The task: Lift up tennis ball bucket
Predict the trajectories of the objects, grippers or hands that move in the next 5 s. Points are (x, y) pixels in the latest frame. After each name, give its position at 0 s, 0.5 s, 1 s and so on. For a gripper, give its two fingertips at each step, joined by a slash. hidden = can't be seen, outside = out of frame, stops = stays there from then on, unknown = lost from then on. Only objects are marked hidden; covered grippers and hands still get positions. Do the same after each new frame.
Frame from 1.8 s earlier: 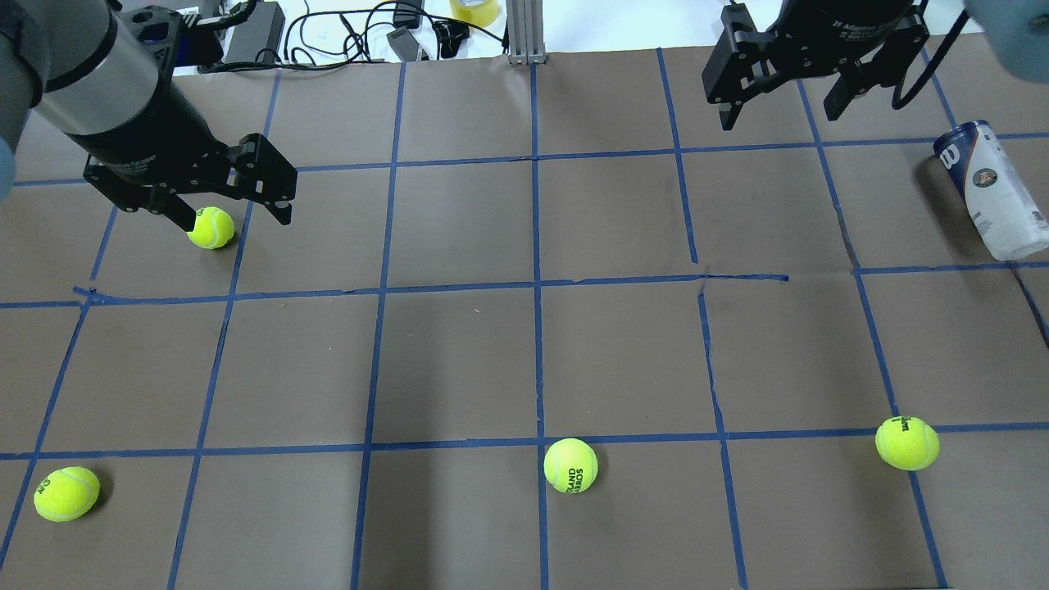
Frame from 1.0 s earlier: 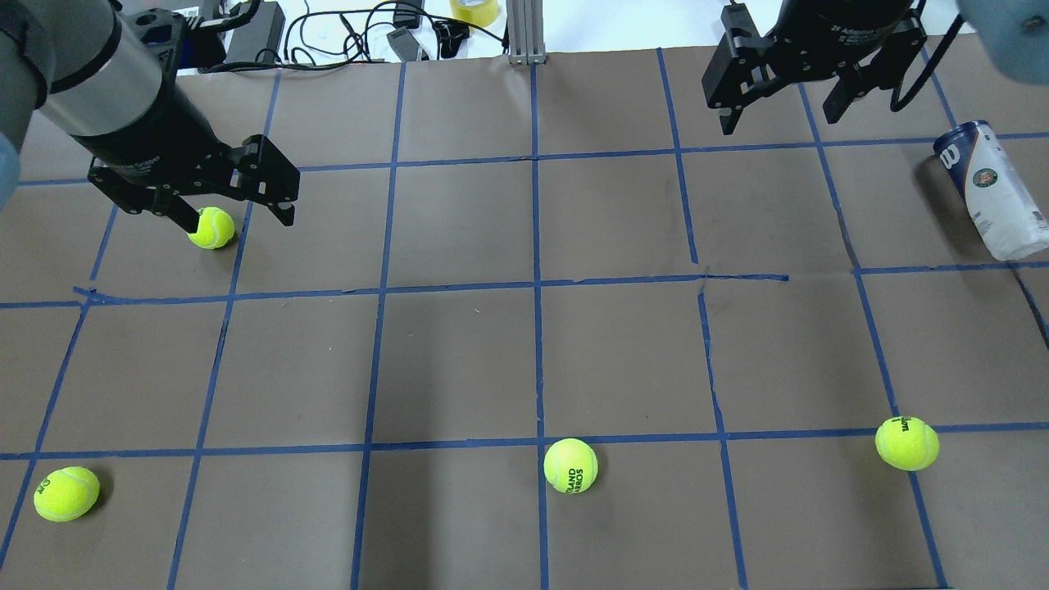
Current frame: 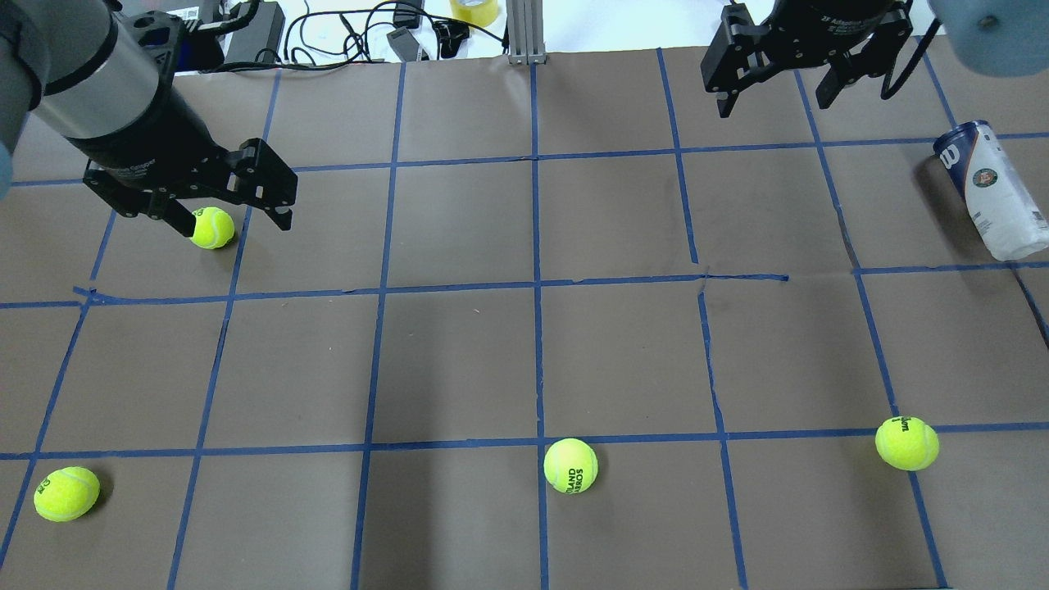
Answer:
white and navy tennis ball can: (993, 190) (993, 190) (993, 190) (993, 190) (993, 190) (993, 190) (994, 190) (986, 181) (893, 146) (778, 144) (662, 156)
robot's right gripper: (727, 109)/(819, 101) (852, 87)/(943, 93) (954, 133)/(1034, 133) (982, 167)/(1047, 161) (979, 182)/(1039, 173) (967, 198)/(1024, 191) (964, 203)/(1017, 196) (963, 199)/(1003, 193) (877, 160)/(917, 150) (743, 150)/(778, 133) (604, 163)/(631, 135)

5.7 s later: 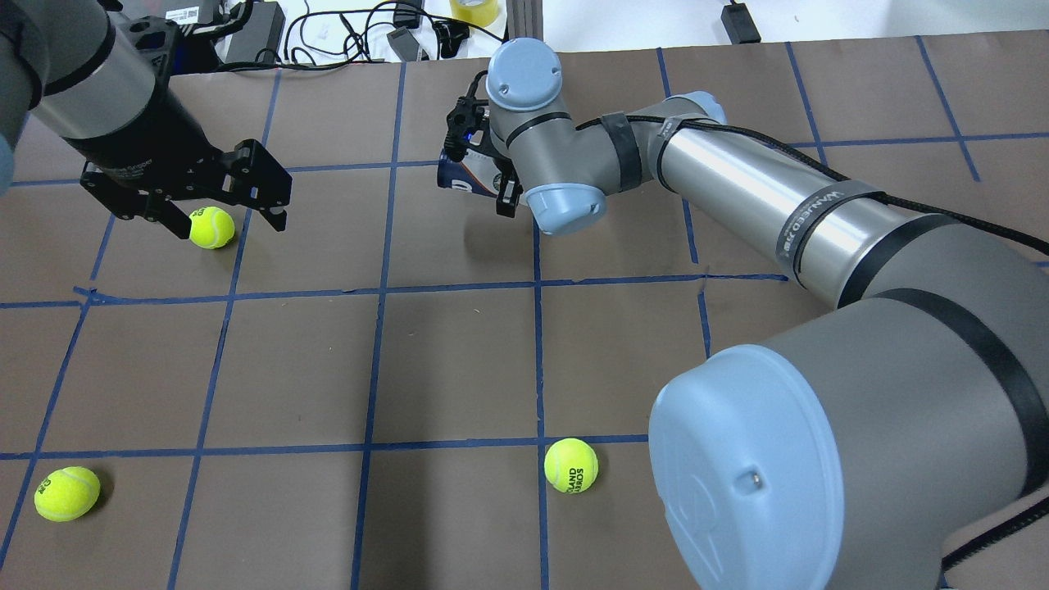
white and navy tennis ball can: (506, 174) (485, 188) (463, 203) (452, 210) stops
robot's left gripper: (192, 232)/(280, 224) (191, 235)/(277, 227) (188, 233)/(272, 222) (194, 231)/(276, 219) (261, 182)/(327, 166) (334, 172)/(385, 153) (350, 180)/(395, 163) (363, 200)/(404, 180) (377, 207)/(416, 184) (383, 213)/(421, 189) (399, 216)/(429, 192)
robot's right gripper: (511, 202)/(522, 164) (475, 227)/(477, 185) (464, 234)/(466, 188) (485, 204)/(489, 149) (599, 104)/(619, 37) (730, 67)/(778, 0) (736, 104)/(823, 74) (736, 107)/(836, 105) stops

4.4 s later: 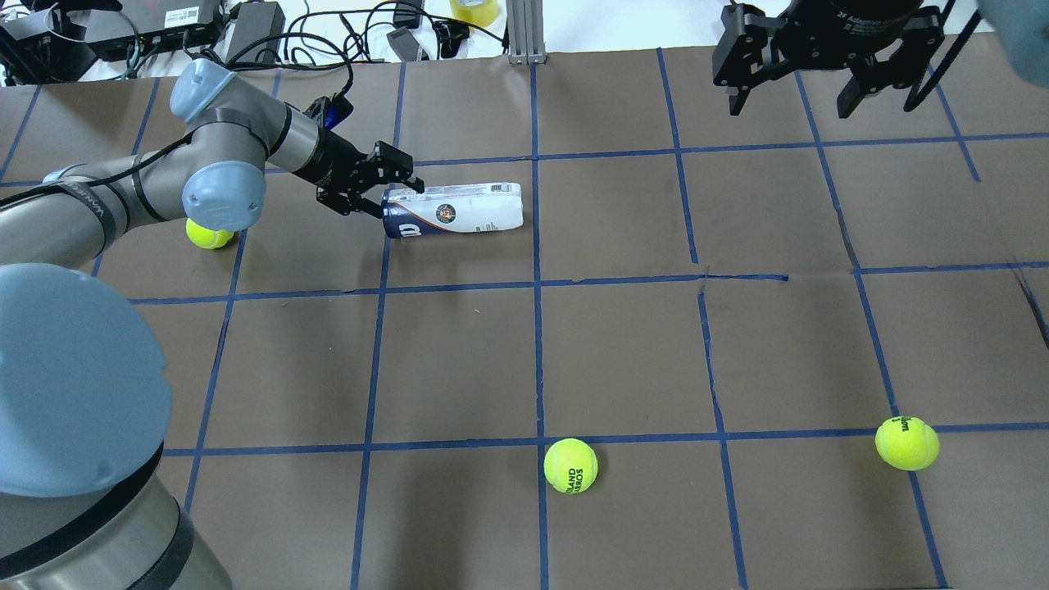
white and navy tennis ball can: (452, 210) (451, 207) (450, 204) (432, 190) (413, 168) (413, 150) (420, 154) (428, 164) (434, 172) stops
robot's left gripper: (382, 211)/(421, 188) (395, 215)/(429, 189) (413, 210)/(421, 203) (401, 173)/(401, 173) (399, 126)/(399, 126) (416, 112)/(416, 112) (433, 117)/(433, 117) (449, 143)/(449, 143) (444, 150)/(461, 150) (416, 135)/(480, 134) (356, 108)/(430, 108)

